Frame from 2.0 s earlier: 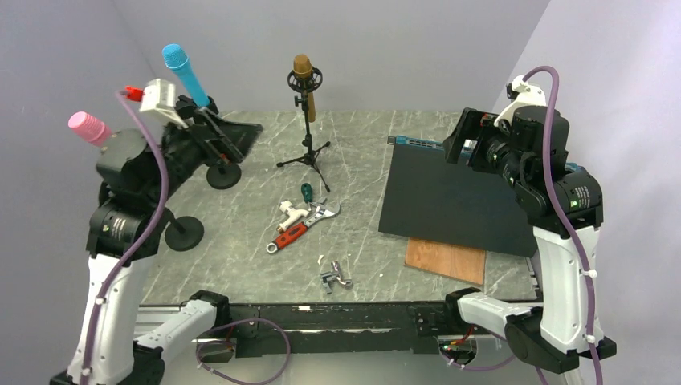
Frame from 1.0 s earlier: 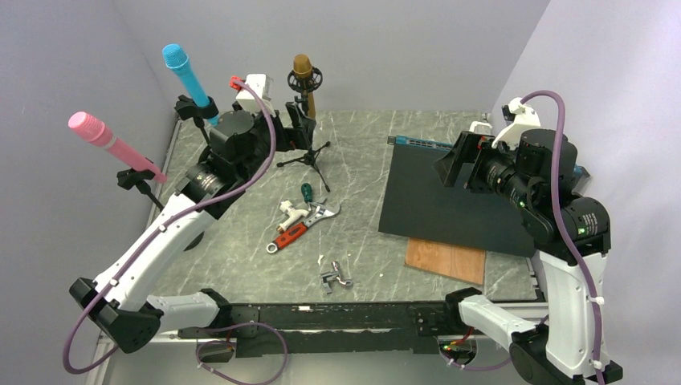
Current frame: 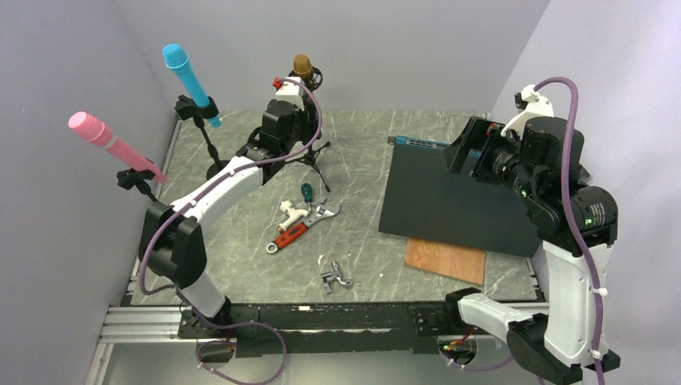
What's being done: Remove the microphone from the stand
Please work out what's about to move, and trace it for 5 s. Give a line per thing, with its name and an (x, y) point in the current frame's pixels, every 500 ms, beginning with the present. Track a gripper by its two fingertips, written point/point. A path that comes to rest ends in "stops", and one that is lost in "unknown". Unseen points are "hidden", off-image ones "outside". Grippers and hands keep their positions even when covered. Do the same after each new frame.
robot's left gripper: (298, 119)/(319, 120) (302, 122)/(317, 123) (308, 120)/(313, 120) (303, 129)/(307, 130) (291, 130)/(317, 132) (270, 55)/(301, 53) (286, 51)/(312, 52) (289, 60)/(313, 61) (291, 62)/(311, 63) (291, 67)/(312, 67) (298, 66)/(313, 67)

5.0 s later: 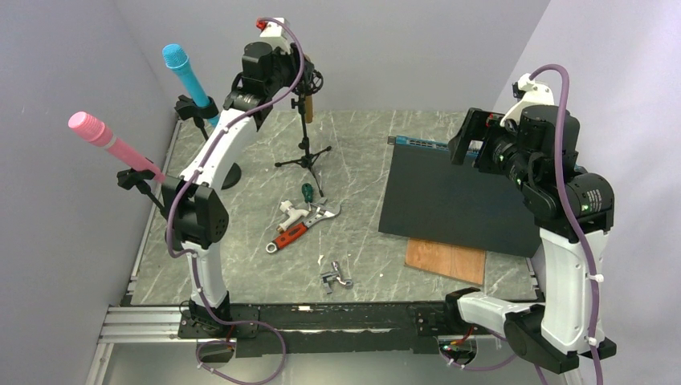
gold microphone: (305, 87) (305, 66) (276, 101) (247, 139) (247, 249) (249, 261) stops
robot's left gripper: (298, 65)/(313, 66) (293, 42)/(309, 42) outside/(268, 2) (232, 117)/(250, 119) (243, 219)/(259, 217) (245, 230)/(261, 227) (248, 233)/(263, 229) (248, 234)/(264, 228) (241, 226)/(268, 217) (238, 201)/(267, 191) (238, 158)/(264, 152)
robot's right gripper: (452, 143)/(493, 149) (446, 148)/(485, 153) (438, 149)/(475, 153) (432, 160)/(468, 163) (430, 165)/(464, 167) (434, 168)/(469, 173) (434, 173)/(468, 178) (431, 171)/(465, 177) (428, 171)/(462, 176) (425, 174)/(459, 177) (425, 177)/(459, 180)

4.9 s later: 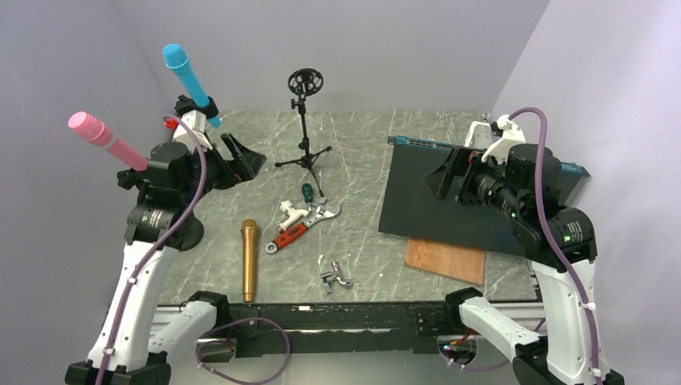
robot's left gripper: (237, 164)/(264, 157) (250, 125)/(274, 123) (280, 129)/(299, 127) (288, 157)/(307, 154) (295, 156)/(307, 151) (302, 150)/(310, 146) (306, 145)/(309, 143) (310, 146)/(312, 143) (310, 150)/(311, 147) (309, 149)/(308, 146) (314, 155)/(309, 145)
robot's right gripper: (425, 177)/(459, 180) (426, 175)/(460, 178) (425, 159)/(461, 164) (425, 158)/(460, 163) (427, 162)/(464, 166) stops

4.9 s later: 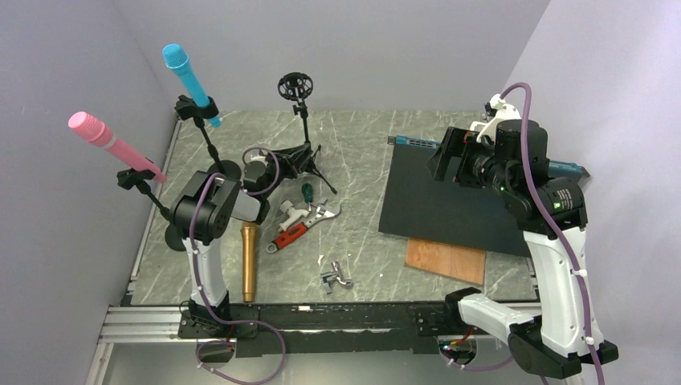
robot's left gripper: (312, 151)/(310, 146) (299, 165)/(305, 145) (300, 147)/(319, 141) (302, 148)/(314, 146) (299, 153)/(314, 149) (301, 157)/(311, 155) (302, 152)/(313, 148) (308, 154)/(312, 152) stops

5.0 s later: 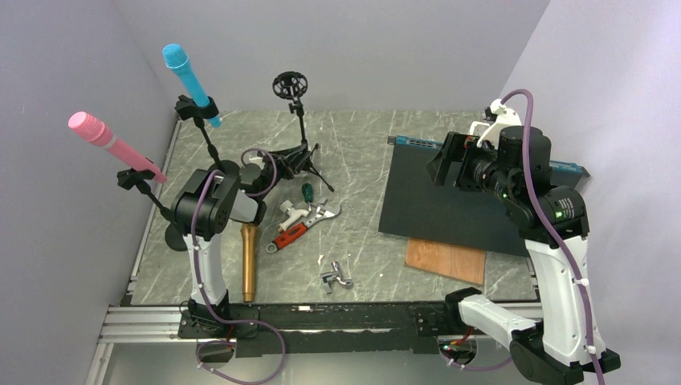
black tripod microphone stand: (300, 127) (301, 142) (301, 143) (301, 143) (306, 138) (333, 133) (345, 134) stops
robot's left gripper: (308, 151)/(305, 145) (308, 166)/(301, 149) (301, 148)/(313, 135) (284, 139)/(313, 137) (299, 136)/(310, 135) (332, 126)/(340, 125) (346, 133)/(367, 134) (315, 109)/(344, 111) (228, 100)/(260, 94) (179, 93)/(208, 78) (186, 79)/(201, 74)
robot's right gripper: (428, 166)/(464, 169) (428, 167)/(464, 170) (426, 168)/(461, 171) (429, 166)/(465, 170) (429, 162)/(466, 166) (449, 153)/(489, 155) (447, 146)/(488, 147) (445, 147)/(485, 148) (437, 154)/(473, 156) (436, 154)/(472, 156) (431, 150)/(466, 153)

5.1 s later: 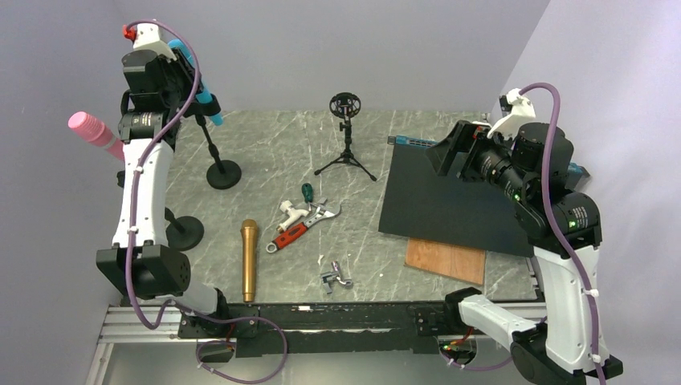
blue microphone: (194, 80) (218, 81) (245, 83) (249, 84) (245, 85) (245, 85) (245, 85) (245, 85) (245, 85) (245, 85) (243, 90)
black round-base microphone stand: (212, 146) (231, 148) (254, 150) stops
robot's left gripper: (188, 76)/(199, 73) (224, 82)/(235, 79) (244, 82)/(255, 77) (242, 90)/(273, 76) (218, 125)/(253, 114) (215, 180)/(248, 182) (213, 197)/(243, 200) (193, 207)/(227, 207) (167, 213)/(203, 210) (164, 213)/(199, 208) (189, 213)/(222, 204)
robot's right gripper: (427, 150)/(462, 152) (424, 157)/(458, 159) (425, 164)/(458, 165) (421, 155)/(454, 158) (411, 147)/(444, 152) (362, 117)/(398, 118) (301, 104)/(336, 100) (251, 101)/(283, 92) (227, 97)/(262, 86) (235, 89)/(258, 81) (237, 91)/(248, 85)

